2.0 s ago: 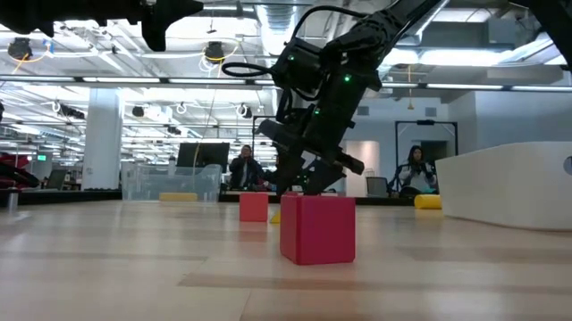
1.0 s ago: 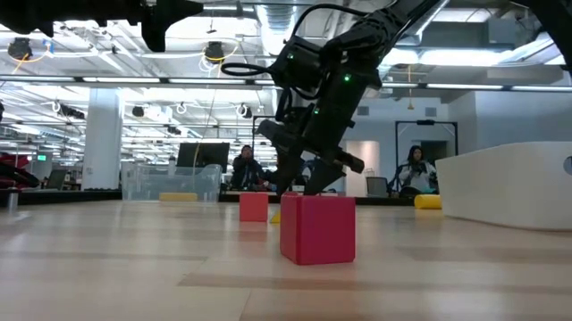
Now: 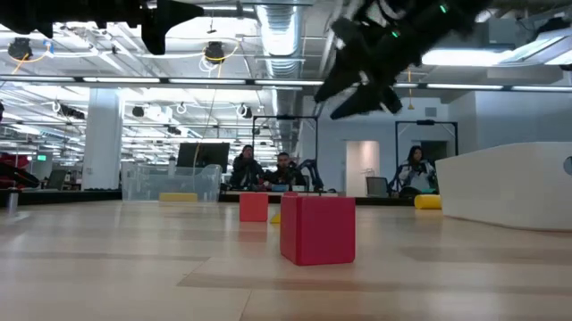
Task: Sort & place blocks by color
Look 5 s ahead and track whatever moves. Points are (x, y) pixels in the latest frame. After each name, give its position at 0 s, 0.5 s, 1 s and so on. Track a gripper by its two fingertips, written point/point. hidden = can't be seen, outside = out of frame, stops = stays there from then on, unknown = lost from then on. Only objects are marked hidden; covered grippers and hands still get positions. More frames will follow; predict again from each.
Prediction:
robot's left gripper: (203, 9)/outside (203, 13)/outside (204, 16)/outside (204, 17)/outside (204, 17)/outside (204, 21)/(201, 0) (203, 25)/(202, 4) (203, 29)/(202, 9) (203, 31)/(201, 11) (203, 32)/(202, 13) (203, 40)/(205, 23)
robot's right gripper: (317, 99)/(333, 116) (293, 116)/(312, 132) (286, 195)/(311, 193) (292, 207)/(317, 205) (308, 201)/(316, 200) (356, 94)/(361, 97) outside outside outside outside outside

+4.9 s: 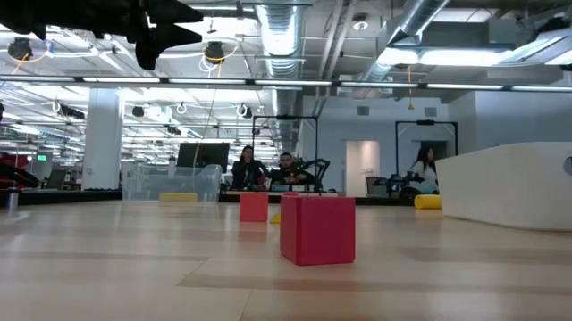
red arch block: (254, 207) (254, 207) (254, 207) (254, 207) (254, 207) (254, 207) (277, 201) (318, 92) (325, 70) (332, 70) (338, 84)
robot's left gripper: (202, 37)/(203, 19) (224, 58)/(227, 42) (246, 88)/(253, 79) (254, 143)/(255, 136) (253, 178)/(255, 177) (253, 197)/(255, 198) (274, 190)/(274, 190) (306, 84)/(306, 84) (315, 60)/(316, 60) (316, 51)/(316, 51) (314, 54)/(315, 54)
robot's right gripper: outside outside (385, 48)/(386, 53) (377, 70)/(378, 73) (376, 64)/(377, 67) (376, 62)/(378, 65) (376, 62)/(378, 65) (375, 66)/(376, 72) (347, 43)/(342, 76) (327, 54)/(322, 84) (321, 71)/(320, 74)

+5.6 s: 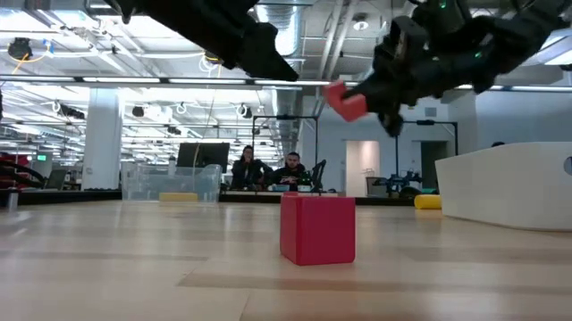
red arch block: (345, 101) (447, 128) (497, 146) hidden hidden hidden hidden hidden hidden hidden hidden
robot's left gripper: (284, 72)/(295, 77) (299, 20)/(308, 12) outside (278, 19)/(281, 0) (277, 32)/(282, 15) (276, 46)/(282, 32) (267, 9)/outside (263, 42)/(264, 30) (266, 84)/(269, 75) (235, 111)/(236, 102) (89, 147)/(92, 142)
robot's right gripper: (343, 99)/(343, 101) (445, 118)/(446, 120) (498, 148)/(498, 150) (489, 147)/(493, 152) (441, 100)/(442, 112) (426, 76)/(425, 87) (420, 42)/(418, 54) (405, 37)/(403, 48) (383, 58)/(382, 65) (381, 62)/(380, 68) (380, 62)/(380, 69)

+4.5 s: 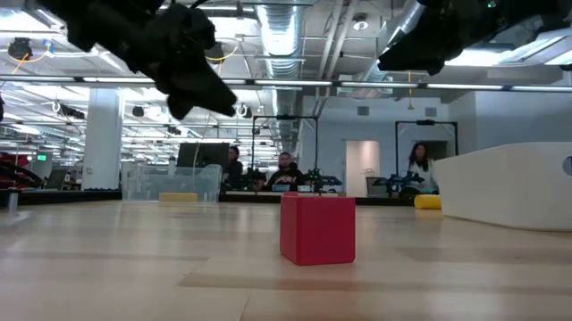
red rectangular block: hidden hidden hidden hidden hidden hidden hidden (32, 193) (276, 24) (327, 9) (335, 6)
robot's left gripper: (235, 111)/(236, 102) (89, 147)/(92, 142) (7, 145)/(7, 143) (10, 124)/(21, 111) outside/(4, 129) outside outside (21, 203)/(18, 201) (304, 22)/(306, 9) (328, 2)/outside (339, 10)/outside
robot's right gripper: (381, 62)/(380, 68) (380, 62)/(380, 69) (378, 65)/(379, 71) (377, 67)/(378, 73) (378, 64)/(379, 70) (378, 65)/(379, 71) (377, 63)/(378, 69) (376, 53)/(376, 62) outside/(394, 11) (373, 16)/(371, 30) (353, 11)/(344, 45)

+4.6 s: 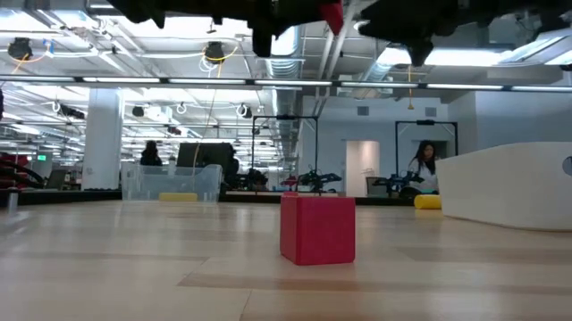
red rectangular block: (331, 11) (336, 5) (341, 0) (337, 6) (343, 15) (355, 21) hidden hidden hidden hidden hidden
robot's left gripper: (334, 8)/outside (339, 10)/outside outside outside (336, 18)/outside (296, 21)/outside (293, 33)/(305, 10) (292, 37)/(304, 15) (289, 46)/(302, 27) (278, 62)/(293, 48) (293, 116)/(300, 109)
robot's right gripper: (365, 18)/(363, 34) outside/(341, 34) outside/(327, 38) outside/(326, 30) (335, 10)/(330, 25) (412, 36)/(403, 51) outside outside outside (417, 65)/(420, 81) (392, 106)/(398, 119)

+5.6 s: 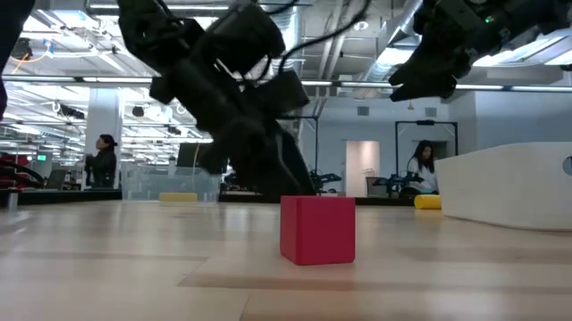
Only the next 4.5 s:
small yellow block: hidden hidden (266, 181) (219, 133) (180, 168) (156, 193) stops
robot's left gripper: (317, 201)/(310, 211) (320, 226)/(316, 231) (290, 164)/(288, 167) (225, 135)/(227, 138) (187, 164)/(195, 164) (187, 160)/(207, 158) (232, 129)/(244, 121) (271, 155)/(286, 151) (291, 178)/(308, 176) (285, 174)/(301, 169)
robot's right gripper: (391, 82)/(392, 99) (391, 82)/(393, 98) (394, 78)/(394, 94) (394, 78)/(394, 95) (394, 78)/(394, 94) (393, 76)/(393, 93) (391, 75)/(391, 92) (381, 73)/(385, 88) (385, 68)/(386, 85) (384, 66)/(385, 83)

